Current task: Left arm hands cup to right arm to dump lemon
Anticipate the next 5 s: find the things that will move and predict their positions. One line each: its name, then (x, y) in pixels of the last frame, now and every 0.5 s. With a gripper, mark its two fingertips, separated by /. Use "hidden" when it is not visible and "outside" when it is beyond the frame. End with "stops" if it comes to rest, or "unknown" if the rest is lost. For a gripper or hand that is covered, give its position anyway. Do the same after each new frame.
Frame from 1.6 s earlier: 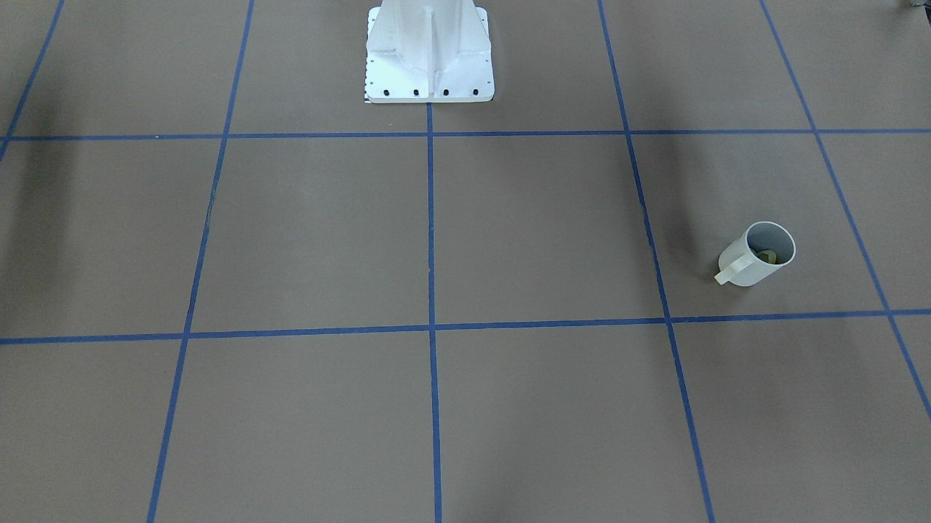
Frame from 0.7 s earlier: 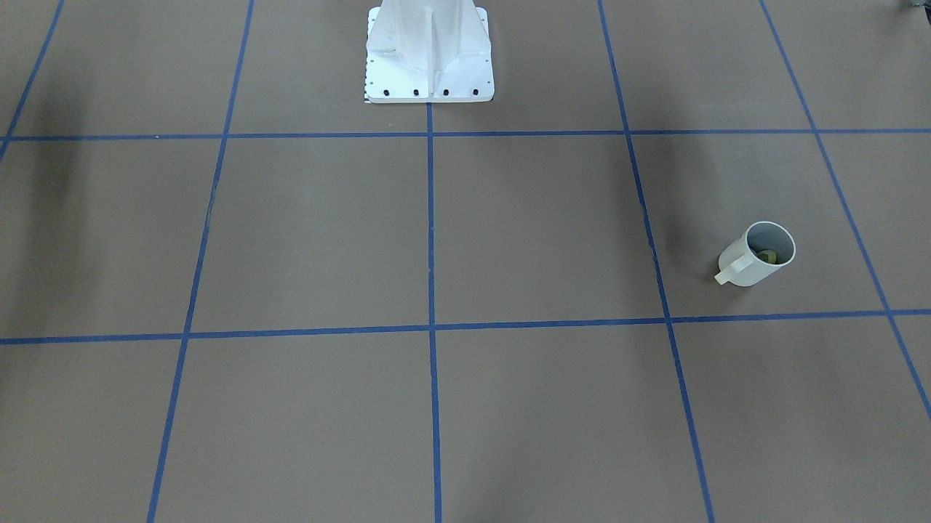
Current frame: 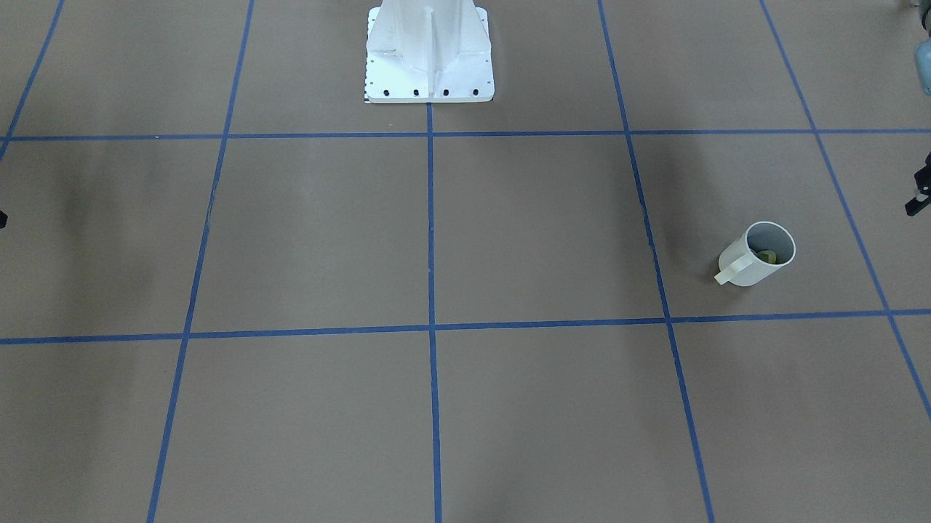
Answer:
white mug: (756, 254) (756, 254) (756, 254) (755, 254) (752, 253) (748, 253) (713, 268) (672, 286) (603, 296) (535, 293) (495, 278)
yellow-green lemon: (764, 257) (764, 257) (764, 257) (762, 257) (760, 256) (757, 256) (722, 268) (681, 283) (610, 290) (540, 284) (500, 270)
robot's left gripper: outside/(908, 213) (866, 245)/(813, 230) (826, 249)/(776, 243) (797, 252)/(774, 250) (790, 253)/(777, 252) (781, 251)/(779, 251) (770, 266)/(768, 266) (717, 277)/(715, 278) (638, 266)/(637, 267) (554, 276)/(553, 278) (512, 276)/(511, 278)
robot's right gripper: (3, 226)/outside (79, 232)/(13, 261) (99, 233)/(33, 262) (99, 233)/(34, 262) (99, 233)/(33, 262) (100, 235)/(33, 266) (129, 256)/(64, 296) (205, 276)/(136, 322) (303, 271)/(236, 313) (377, 242)/(314, 277) (427, 209)/(370, 237)

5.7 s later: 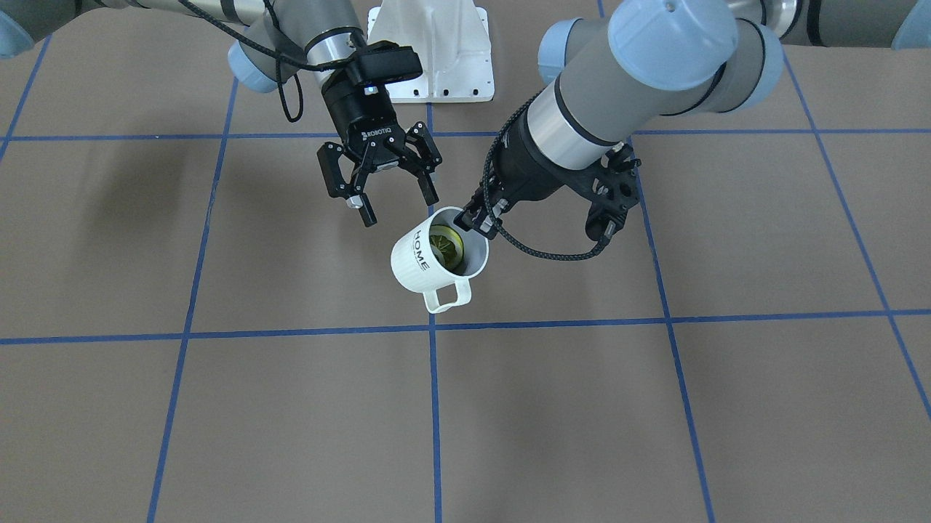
white mug: (439, 257) (428, 243) (417, 229) (407, 216) (405, 212) (403, 209) (401, 206) (395, 208) (370, 223) (331, 228) (272, 222)
yellow-green lemon: (444, 248) (433, 234) (421, 220) (411, 207) (409, 205) (407, 202) (405, 200) (399, 201) (372, 218) (331, 226) (272, 222)
robot's left gripper: (463, 224)/(462, 227) (446, 199)/(445, 201) (438, 191)/(437, 193) (430, 185)/(429, 187) (425, 179)/(424, 181) (424, 177)/(422, 180) (442, 151)/(413, 184) (510, 164)/(470, 200) (621, 223)/(574, 238) (731, 271)/(679, 271) (825, 277)/(767, 265)
robot's right gripper: (432, 205)/(376, 224) (430, 207)/(374, 226) (427, 209)/(370, 226) (424, 213)/(367, 229) (424, 213)/(367, 229) (424, 214)/(371, 229) (422, 215)/(372, 229) (418, 216)/(368, 230) (399, 228)/(345, 244) (367, 237)/(311, 256) (308, 229)/(247, 248)

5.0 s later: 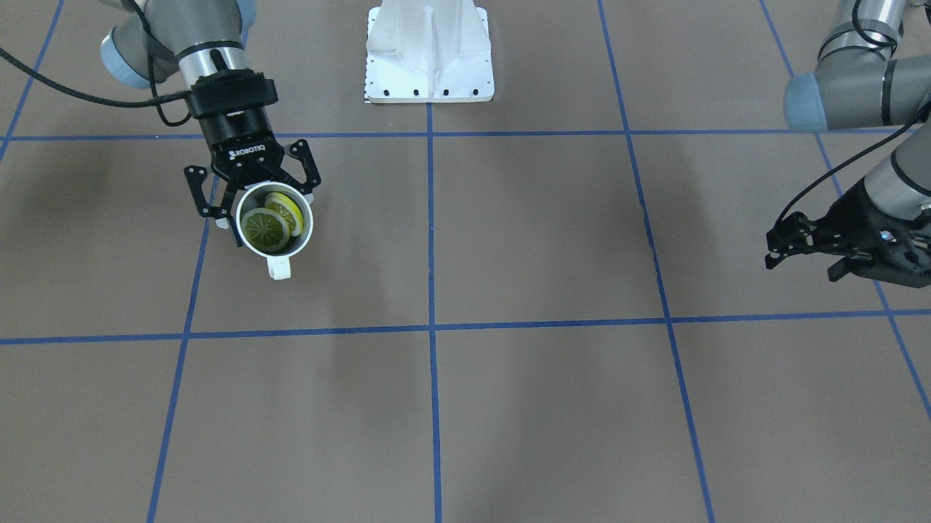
white mug: (272, 222) (174, 206) (76, 191) hidden hidden hidden hidden hidden hidden hidden hidden
yellow-green lemon: (272, 222) (177, 206) (81, 191) hidden hidden hidden hidden hidden hidden hidden hidden
robot's right gripper: (308, 229)/(247, 248) (219, 206)/(151, 223) (124, 194)/(55, 212) (32, 196)/outside outside outside outside outside outside outside outside

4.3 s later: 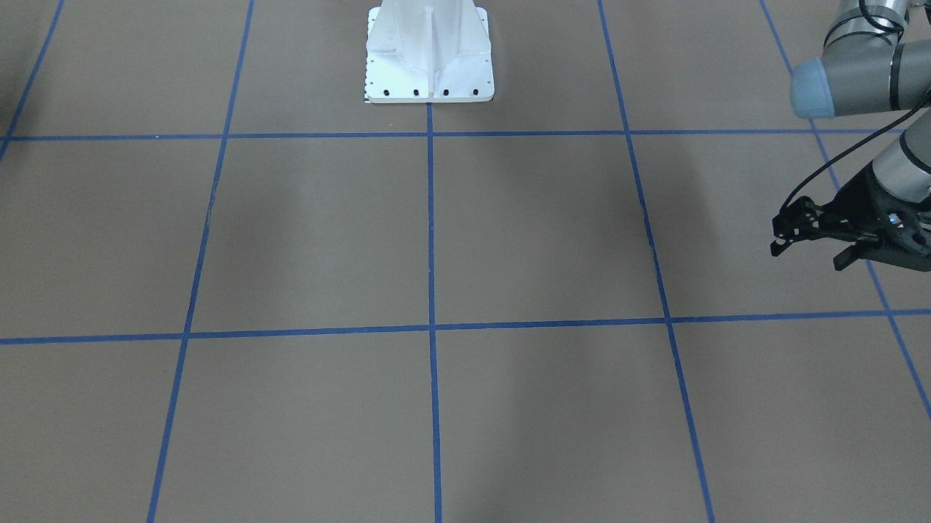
white mug: hidden hidden hidden hidden hidden hidden hidden hidden hidden (25, 272) (158, 288)
robot's right gripper: outside outside outside outside outside outside outside outside outside (50, 255)/outside (210, 274)/(159, 313)

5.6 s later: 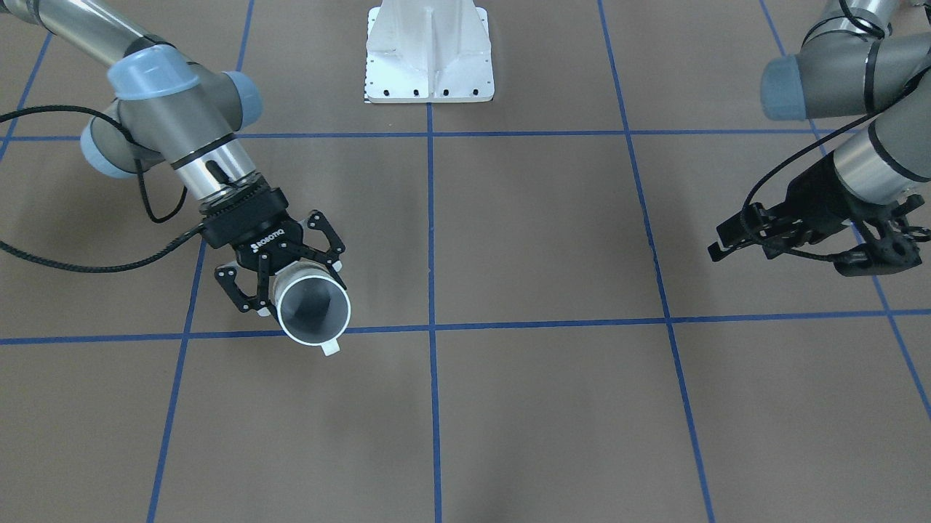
white mug: (310, 305) (367, 318) (423, 331) (441, 316) (451, 306) (456, 299) (461, 292) stops
robot's left gripper: (763, 254)/(713, 256) (663, 265)/(618, 288) (573, 271)/(528, 310) (550, 267)/(505, 304) (516, 272)/(495, 288) (512, 271)/(491, 286) (511, 273)/(490, 288) (505, 271)/(484, 286) (501, 271)/(481, 284) (499, 272)/(480, 284) (492, 277)/(489, 279)
robot's right gripper: (341, 292)/(289, 325) (404, 317)/(351, 345) (446, 323)/(396, 349) (464, 310)/(415, 334) (473, 303)/(424, 327) (479, 293)/(432, 317) stops

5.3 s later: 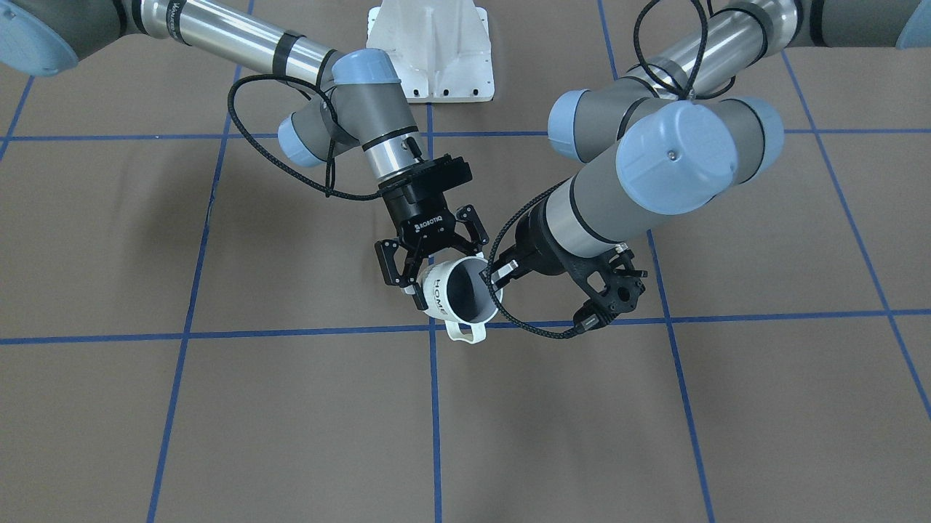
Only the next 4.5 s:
white mug: (460, 293) (460, 293) (460, 293) (460, 293) (467, 296) (476, 298) (503, 290) (561, 279) (642, 275) (723, 271)
robot's left gripper: (492, 277)/(489, 279) (491, 277)/(488, 279) (491, 278)/(489, 279) (491, 279)/(489, 280) (497, 286)/(494, 288) (503, 289)/(501, 291) (535, 275)/(533, 276) (577, 269)/(575, 270) (660, 280)/(658, 280) (764, 279)/(761, 279)
robot's right gripper: (479, 282)/(427, 309) (476, 279)/(425, 305) (467, 259)/(416, 286) (460, 222)/(410, 250) (431, 203)/(377, 230) (362, 255)/(298, 284) (267, 299)/(196, 325) (182, 328)/(106, 352) (55, 339)/outside outside

